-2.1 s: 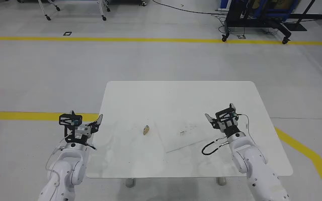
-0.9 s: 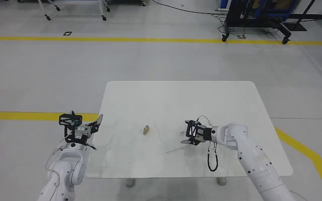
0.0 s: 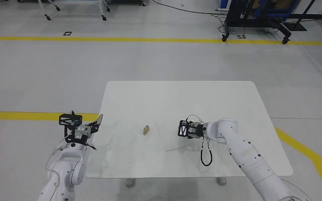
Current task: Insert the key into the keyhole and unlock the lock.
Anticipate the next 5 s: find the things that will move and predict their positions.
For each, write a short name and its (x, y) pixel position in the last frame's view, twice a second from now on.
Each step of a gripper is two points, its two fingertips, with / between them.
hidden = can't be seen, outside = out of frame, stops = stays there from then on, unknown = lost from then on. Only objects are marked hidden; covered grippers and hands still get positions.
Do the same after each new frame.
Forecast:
small metal key: hidden (181, 123) (181, 121) (181, 120) (183, 113) (179, 113) (179, 113) (177, 114) (175, 113) (173, 113) (169, 118)
robot's left gripper: (73, 112)/(105, 115) (73, 112)/(105, 115) (73, 112)/(105, 115) (110, 107)/(129, 114) (127, 104)/(142, 112) (154, 115)/(145, 116) (170, 116)/(169, 117) (176, 113)/(178, 115) (176, 115)/(177, 116) (175, 113)/(175, 113) (169, 115)/(169, 115)
robot's right gripper: (179, 130)/(179, 130) (181, 122)/(181, 122) (190, 114)/(190, 114) (182, 116)/(182, 116) (186, 108)/(186, 108) (181, 108)/(181, 108) (184, 109)/(183, 109) (179, 112)/(178, 112) (177, 111)/(177, 111) (178, 111)/(177, 110) (182, 117)/(175, 114)

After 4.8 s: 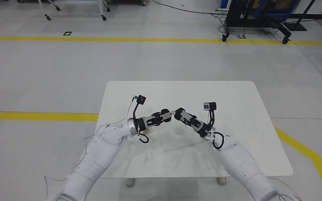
small metal key: (171, 114) (165, 124) (168, 131) (170, 133) (171, 132) (183, 122) (193, 116) stops
brass padlock: (146, 130) hidden hidden hidden hidden hidden (146, 130) (147, 130) (147, 130) (148, 128) (151, 124)
robot's left gripper: (172, 114)/(172, 114) (166, 124)/(166, 125) (170, 133)/(170, 133) (171, 133)/(171, 133) (170, 131)/(170, 131) (144, 112)/(155, 123) (136, 122)/(153, 136) (145, 124)/(154, 132) (148, 127)/(148, 127) (151, 124)/(151, 124) (151, 121)/(151, 121)
robot's right gripper: (183, 112)/(176, 111) (176, 131)/(176, 121) (172, 134)/(171, 130) (170, 134)/(170, 133) (171, 133)/(171, 133) (187, 118)/(187, 118) (195, 117)/(195, 117) stops

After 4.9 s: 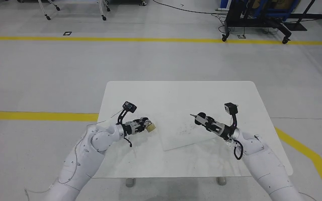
small metal key: (193, 116) (193, 116) (193, 114) (199, 109) (207, 104) (201, 110) (192, 122) (187, 125) (183, 126) stops
brass padlock: (150, 126) (153, 117) (154, 114) (160, 114) (170, 114) (173, 117) (177, 122) stops
robot's left gripper: (150, 122)/(151, 122) (155, 110)/(155, 110) (159, 110)/(159, 110) (164, 113)/(164, 113) (172, 112)/(172, 112) (177, 115)/(177, 115) (182, 124)/(182, 124) (180, 119)/(180, 119) stops
robot's right gripper: (195, 117)/(195, 117) (195, 117)/(195, 117) (195, 117)/(195, 117) (201, 107)/(201, 107) (210, 107)/(210, 107) (196, 113)/(196, 113) (194, 127)/(194, 127) (188, 128)/(188, 127) stops

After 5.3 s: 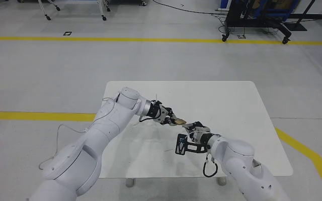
small metal key: (183, 125) (182, 122) (182, 115) (182, 111) (182, 114) (183, 117) (181, 115) (179, 112) stops
brass padlock: (179, 121) (178, 118) (177, 111) (177, 107) (178, 109) (178, 111) (177, 110) (175, 107) stops
robot's left gripper: (180, 121)/(180, 121) (180, 120)/(180, 120) (178, 108)/(178, 107) (177, 105)/(178, 104) (179, 107)/(179, 107) (179, 109)/(179, 109) (180, 111)/(180, 111) (175, 104)/(175, 103) stops
robot's right gripper: (185, 125)/(185, 125) (181, 125)/(183, 119) (181, 138)/(188, 108) (177, 133)/(185, 114) (188, 125)/(188, 125) (184, 124)/(185, 124) (182, 120)/(182, 120) (182, 121)/(185, 112) (181, 118)/(185, 111) (179, 118)/(184, 109) (177, 115)/(180, 110)

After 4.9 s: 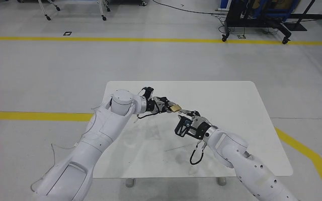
small metal key: (179, 111) (180, 112) (181, 112) (182, 112) (182, 114) (182, 115) hidden hidden hidden hidden (191, 135)
brass padlock: (175, 107) (176, 107) (177, 107) (177, 107) (178, 107) (178, 108) (180, 108) (185, 108) (186, 122) (185, 129) (186, 131)
robot's left gripper: (175, 105)/(176, 105) (177, 106)/(177, 105) (179, 105)/(179, 105) (179, 105)/(179, 105) (179, 105)/(179, 105) (179, 106)/(179, 105) (179, 106)/(179, 106) (173, 115)/(184, 103) (171, 114)/(182, 98) (171, 114)/(182, 98) (169, 109)/(180, 94)
robot's right gripper: (178, 116)/(181, 109) (180, 113)/(180, 112) (181, 113)/(181, 113) (182, 112)/(182, 112) (178, 124)/(186, 107) (175, 120)/(186, 104) (182, 110)/(182, 109) (188, 109)/(188, 109) (191, 125)/(191, 125) (188, 132)/(192, 123) (199, 123)/(205, 113)

